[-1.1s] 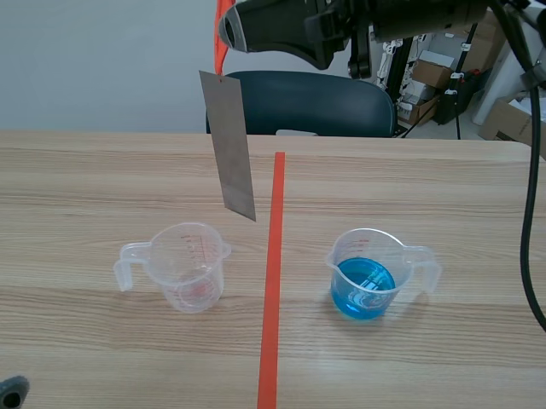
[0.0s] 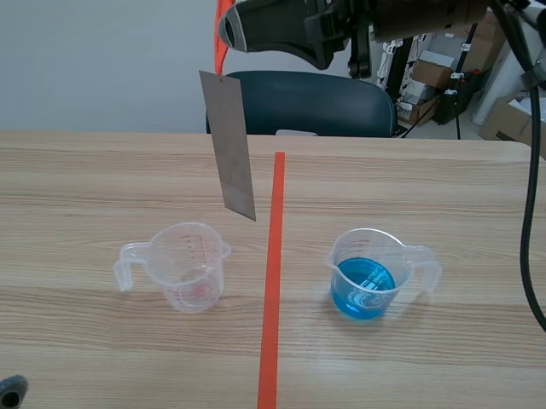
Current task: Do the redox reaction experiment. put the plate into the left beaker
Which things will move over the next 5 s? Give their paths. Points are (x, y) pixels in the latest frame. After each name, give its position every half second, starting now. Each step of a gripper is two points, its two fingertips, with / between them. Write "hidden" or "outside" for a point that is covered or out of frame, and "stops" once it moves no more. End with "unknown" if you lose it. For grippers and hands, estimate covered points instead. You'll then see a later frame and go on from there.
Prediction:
metal plate with orange tab: (229, 135) (217, 126) (201, 127) (182, 130) (169, 140) (164, 135) (165, 156) (167, 183) (173, 207) (175, 233) (180, 235)
robot's right gripper: (235, 30)/(236, 30) (229, 18)/(230, 17) (208, 20)/(210, 20) (187, 16)/(188, 16) (163, 35)/(164, 35) (160, 28)/(161, 28) (153, 64)/(155, 63) (159, 104)/(161, 104) (167, 135)/(168, 135) (171, 173)/(172, 172) (176, 183)/(177, 182)

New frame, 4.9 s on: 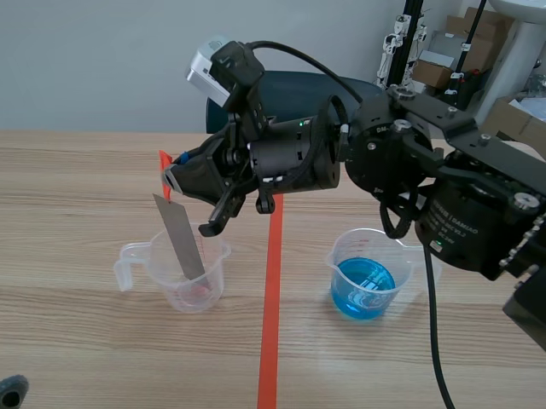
metal plate with orange tab: (180, 233) (177, 243) (179, 253) (181, 264) stops
robot's right gripper: (174, 176)/(175, 175) (171, 184)/(171, 183) (158, 217)/(204, 161) stops

